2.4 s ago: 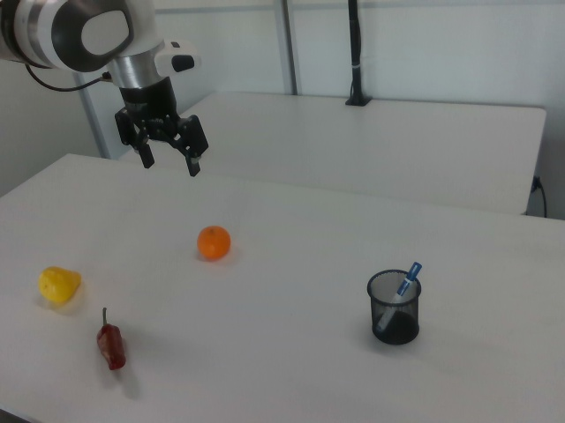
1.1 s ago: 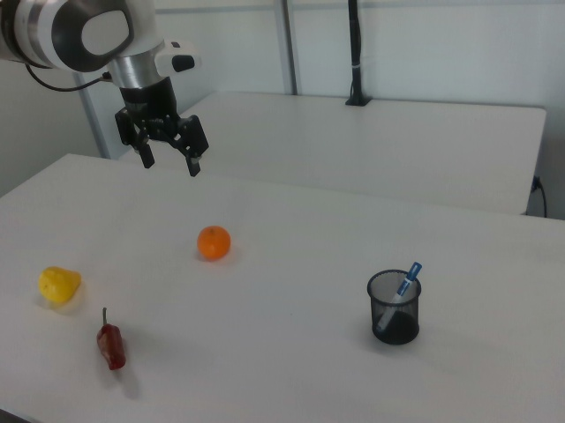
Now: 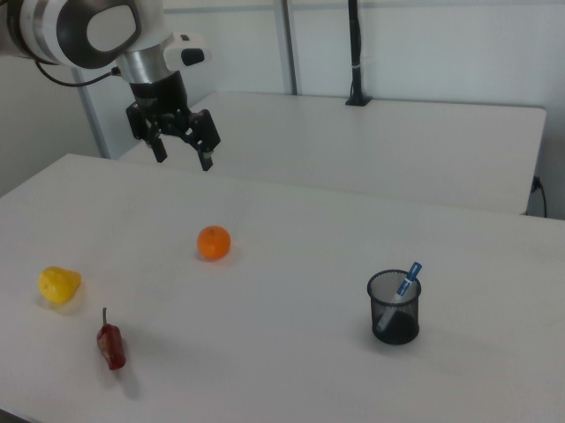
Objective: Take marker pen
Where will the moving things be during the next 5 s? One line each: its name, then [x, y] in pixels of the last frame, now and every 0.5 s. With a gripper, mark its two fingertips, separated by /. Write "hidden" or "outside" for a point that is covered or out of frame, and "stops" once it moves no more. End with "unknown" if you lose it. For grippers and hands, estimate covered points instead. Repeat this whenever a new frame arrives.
blue and white marker pen: [398, 297] [398, 297] [398, 297] [398, 297] [398, 297] [398, 297] [398, 297] [398, 297] [397, 297] [401, 294] [408, 277]
gripper: [208, 169]/[166, 163] [274, 162]/[233, 155] [333, 174]/[295, 164] [383, 207]/[351, 196] [411, 235]/[382, 224] [426, 257]/[398, 245] [431, 268]/[404, 257] [432, 271]/[407, 261] [427, 272]/[414, 267] [424, 270]/[417, 268] [428, 251]/[421, 248]

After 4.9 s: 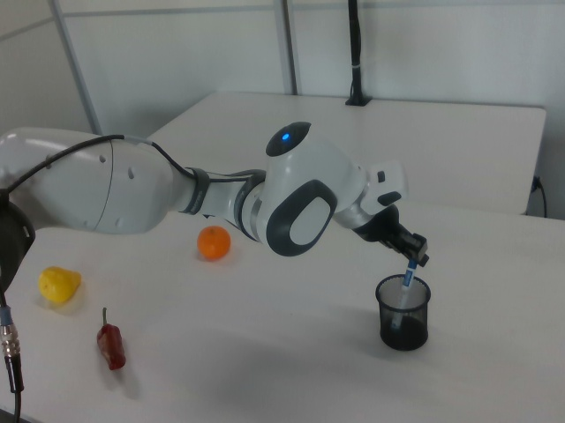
blue and white marker pen: [405, 291] [415, 238] [351, 222] [284, 207] [247, 223] [223, 253] [201, 280] [204, 286] stops
gripper: [426, 261]/[419, 258] [435, 202]/[428, 199] [391, 156]/[384, 154] [313, 171]/[306, 168] [233, 199]/[227, 196] [219, 234]/[213, 231] [223, 260]/[217, 258] [226, 271]/[220, 270] [236, 272]/[210, 265] [238, 249]/[207, 241] [215, 213]/[185, 203]

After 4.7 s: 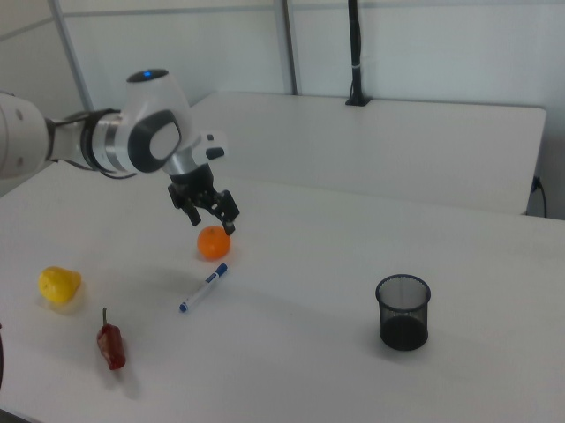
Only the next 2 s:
gripper: [231, 235]/[199, 227] [202, 202]/[172, 192] [163, 193]/[132, 182] [165, 181]/[131, 170] [179, 179]/[138, 171]

